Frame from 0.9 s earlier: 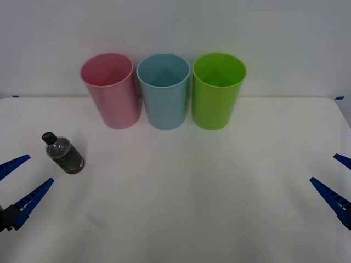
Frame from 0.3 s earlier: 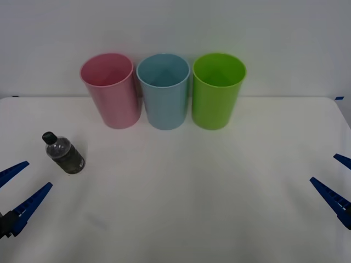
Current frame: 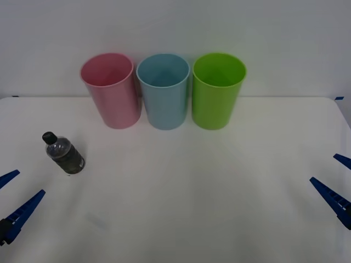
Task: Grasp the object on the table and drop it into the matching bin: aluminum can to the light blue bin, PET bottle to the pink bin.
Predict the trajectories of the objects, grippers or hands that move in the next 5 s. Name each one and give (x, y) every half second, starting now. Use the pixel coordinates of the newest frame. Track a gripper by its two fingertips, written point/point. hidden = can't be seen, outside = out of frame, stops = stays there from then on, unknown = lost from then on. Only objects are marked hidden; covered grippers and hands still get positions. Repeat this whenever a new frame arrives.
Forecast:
PET bottle with dark label and cap: (65, 155) (65, 155) (65, 155) (65, 155) (65, 155) (65, 155) (65, 155) (65, 154) (62, 154) (42, 158) (21, 142)
robot's left gripper: (41, 192)/(18, 174) (40, 200)/(8, 185) (53, 196)/(20, 187) (62, 183)/(33, 178) (71, 173)/(42, 169) (81, 160)/(54, 157) (87, 151)/(61, 148) (82, 150)/(66, 148) (75, 151)/(67, 150) (57, 154)/(49, 153) (34, 139)/(26, 138)

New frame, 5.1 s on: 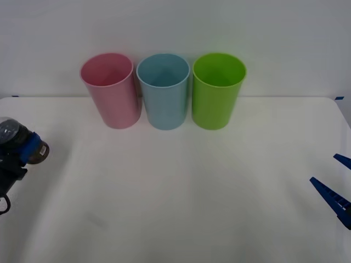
PET bottle with dark label and cap: (19, 140) (25, 99) (43, 60) (71, 40) (85, 35) (94, 43) (111, 84) (114, 91) hidden hidden hidden
robot's left gripper: (33, 134)/(25, 134) (39, 91)/(33, 91) (60, 55)/(53, 56) (88, 37)/(81, 38) (101, 33)/(94, 34) (107, 33)/(90, 34) (109, 33)/(85, 36) (88, 48)/(66, 50) (51, 80)/(29, 78) (24, 128)/(2, 119) (12, 174)/outside

